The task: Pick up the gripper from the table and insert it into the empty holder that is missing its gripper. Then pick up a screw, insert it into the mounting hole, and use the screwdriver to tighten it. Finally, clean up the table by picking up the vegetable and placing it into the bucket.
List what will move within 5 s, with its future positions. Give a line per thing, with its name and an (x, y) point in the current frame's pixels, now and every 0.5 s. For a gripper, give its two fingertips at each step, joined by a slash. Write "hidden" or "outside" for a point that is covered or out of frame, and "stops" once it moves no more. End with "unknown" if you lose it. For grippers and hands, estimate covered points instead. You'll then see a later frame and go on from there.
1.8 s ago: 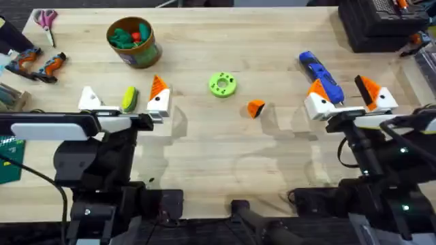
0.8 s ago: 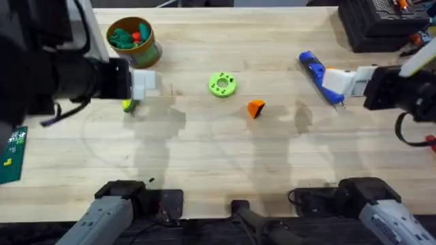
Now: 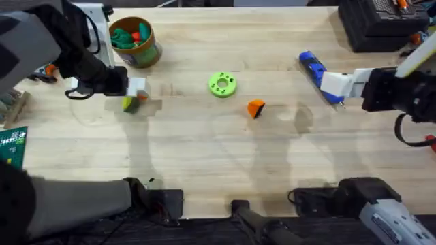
left gripper: (97, 89)/(143, 99) (106, 91)/(142, 101) (97, 67)/(152, 70) (89, 42)/(161, 39) (104, 56)/(172, 59) (119, 71)/(182, 78) (138, 84)/(198, 98) (145, 84)/(203, 104) (152, 85)/(208, 109) (155, 86)/(211, 112) (159, 87)/(213, 116)

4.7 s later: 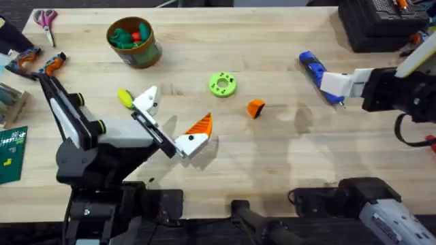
orange gripper finger: (256, 108) (256, 108) (256, 108) hidden hidden (242, 109) (231, 103) (217, 103) (204, 109) (195, 112) (190, 109)
left gripper: (156, 86)/(211, 112) (161, 87)/(215, 119) (165, 89)/(217, 124) (165, 89)/(217, 124) (165, 88)/(217, 124) (166, 89)/(217, 125) (172, 92)/(220, 133) (176, 94)/(222, 140) stops
right gripper: (324, 75)/(358, 75) (322, 72)/(357, 72) (260, 97)/(292, 93) (246, 118)/(271, 104) (246, 118)/(261, 108) (243, 112)/(251, 106) (228, 101)/(234, 102) (213, 100)/(218, 105) (205, 105)/(209, 112) (199, 107)/(203, 114) (194, 104)/(198, 113)

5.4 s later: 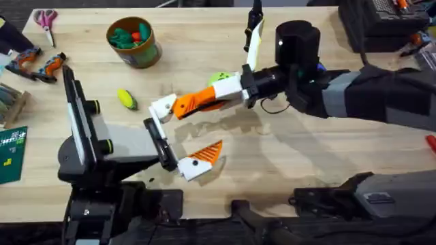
orange gripper finger: (187, 105) (182, 107) (176, 108) (174, 108) (174, 108) (177, 109) (182, 111) (186, 113) stops
left gripper: (176, 95)/(222, 140) (176, 95)/(222, 140) (176, 95)/(222, 139) (176, 95)/(221, 138) (176, 95)/(221, 139) (184, 99)/(222, 143) (198, 106)/(224, 148) (208, 112)/(225, 152) stops
right gripper: (190, 101)/(194, 110) (184, 101)/(188, 111) (177, 102)/(182, 111) (174, 102)/(180, 112) (174, 102)/(179, 112) (190, 93)/(198, 103) (216, 79)/(230, 88) (235, 69)/(253, 76) (231, 76)/(245, 78) (226, 84)/(237, 81) (225, 86)/(235, 81)

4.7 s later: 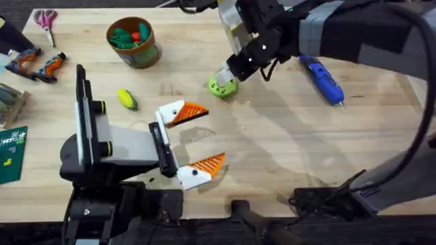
right gripper: (224, 87)/(234, 82) (226, 86)/(235, 80) (228, 84)/(234, 80) (228, 84)/(233, 81) (228, 84)/(232, 81) (228, 85)/(232, 82) (225, 87)/(230, 84) (225, 87)/(229, 84) (225, 87)/(229, 84) (225, 74)/(229, 71) (225, 58)/(229, 55)

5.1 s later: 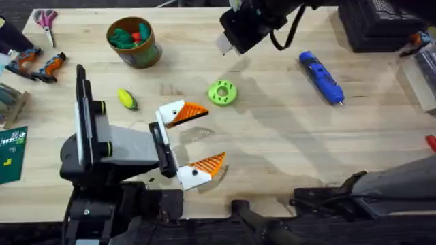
right gripper: (225, 54)/(229, 52) (197, 81)/(201, 78) (168, 107)/(172, 104) (169, 109)/(173, 106) (170, 111)/(174, 108) stops

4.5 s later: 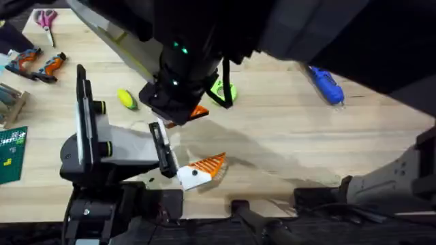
orange gripper finger: (186, 113) (186, 113) (186, 113) (186, 113) (186, 113) (186, 113) (186, 113) (188, 118) (194, 132) stops
small black screw: hidden hidden hidden hidden hidden hidden (174, 112) (176, 117) (181, 132) stops
left gripper: (208, 112)/(225, 152) (208, 112)/(225, 152) (208, 112)/(225, 152) (208, 112)/(225, 152) (208, 112)/(225, 152) (208, 112)/(225, 152) (208, 112)/(225, 152) (210, 117)/(223, 148) (216, 130)/(217, 133) stops
right gripper: (172, 113)/(176, 110) (172, 113)/(176, 110) (172, 113)/(176, 110) (169, 116)/(178, 109) (163, 121)/(180, 107) (185, 105)/(208, 90) (255, 69)/(279, 56) (305, 73)/(329, 60) (314, 75)/(337, 61) (309, 75)/(330, 61) (301, 79)/(322, 67)

